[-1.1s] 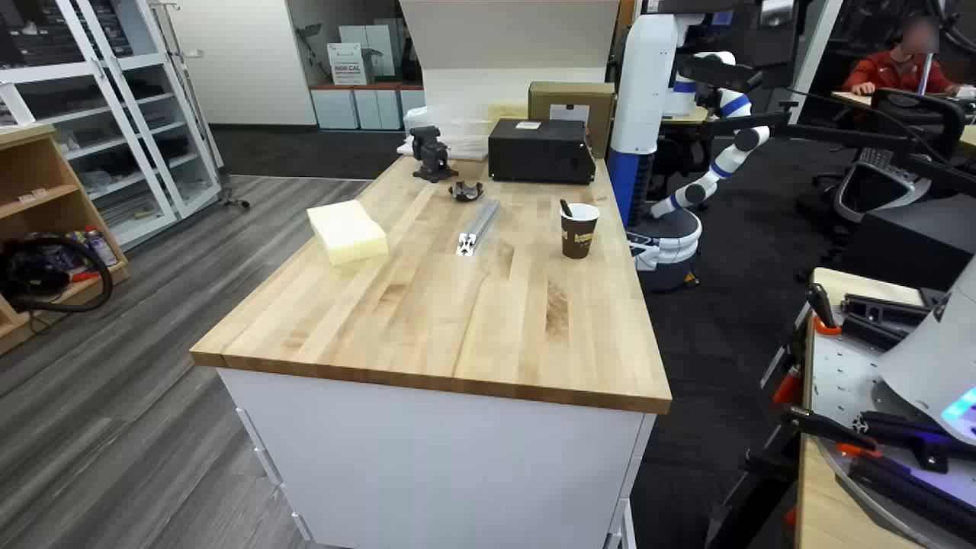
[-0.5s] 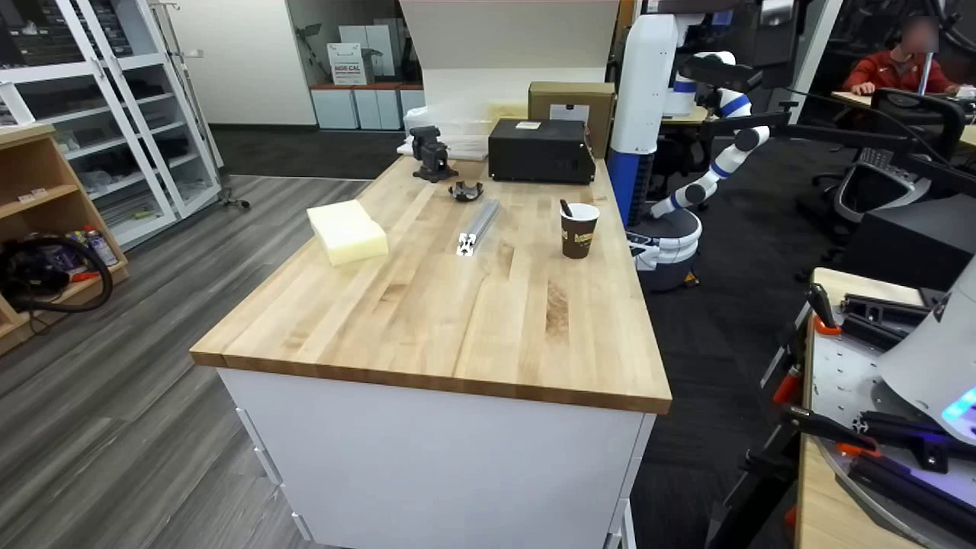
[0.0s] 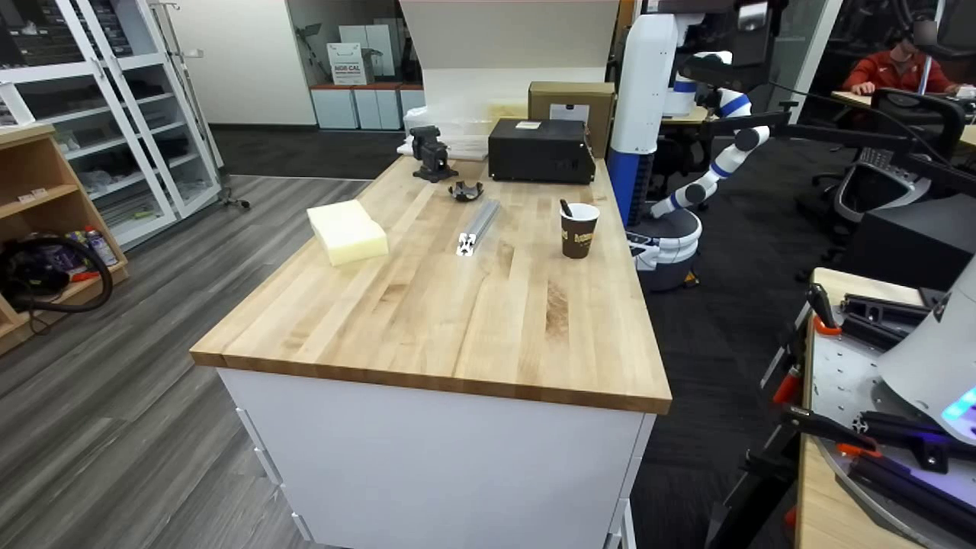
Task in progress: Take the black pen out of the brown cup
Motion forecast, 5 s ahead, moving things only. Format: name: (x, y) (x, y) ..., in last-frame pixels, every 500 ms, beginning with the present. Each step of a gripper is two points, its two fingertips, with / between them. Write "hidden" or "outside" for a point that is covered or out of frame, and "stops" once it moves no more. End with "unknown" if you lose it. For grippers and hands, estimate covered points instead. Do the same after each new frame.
gripper: (752, 82)/(745, 66) (703, 112)/(702, 111) (647, 148)/(642, 164) (627, 153)/(615, 172) (605, 142)/(589, 158) (584, 147)/(564, 162) (568, 165)/(546, 179) (581, 176)/(559, 189) (586, 188)/(564, 199) (579, 187)/(558, 196) (570, 193)/(557, 199)

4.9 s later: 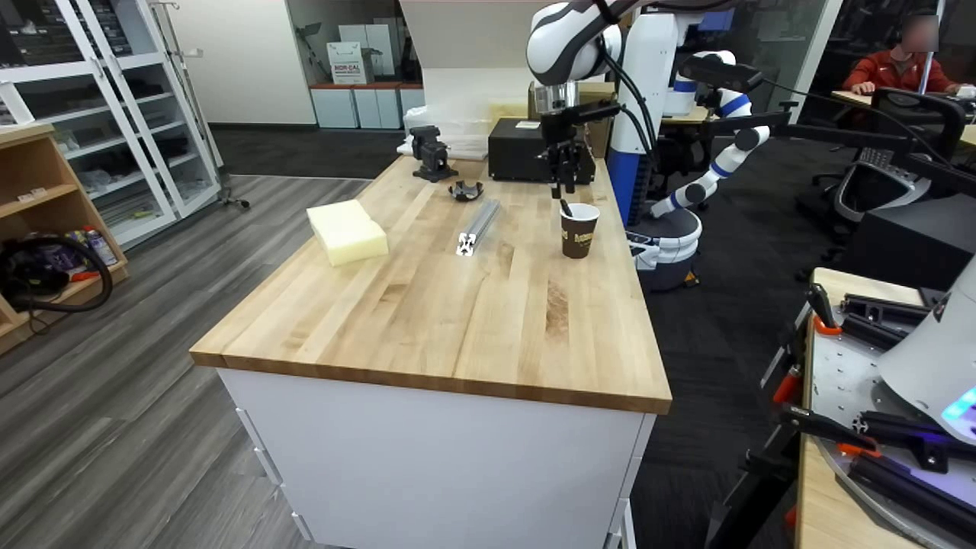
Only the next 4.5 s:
black pen with grey barrel: (573, 226) (573, 226) (573, 226) (572, 226) (575, 209) (564, 178) (538, 189) (525, 235) (519, 284) (514, 329)
gripper: (570, 192)/(558, 198) (570, 198)/(555, 204) (566, 206)/(561, 208) (565, 204)/(561, 205) (568, 187)/(564, 189) (556, 146)/(552, 147) (526, 157)/(522, 157) (516, 202)/(513, 204) (526, 230)/(524, 235) (530, 215)/(525, 230)

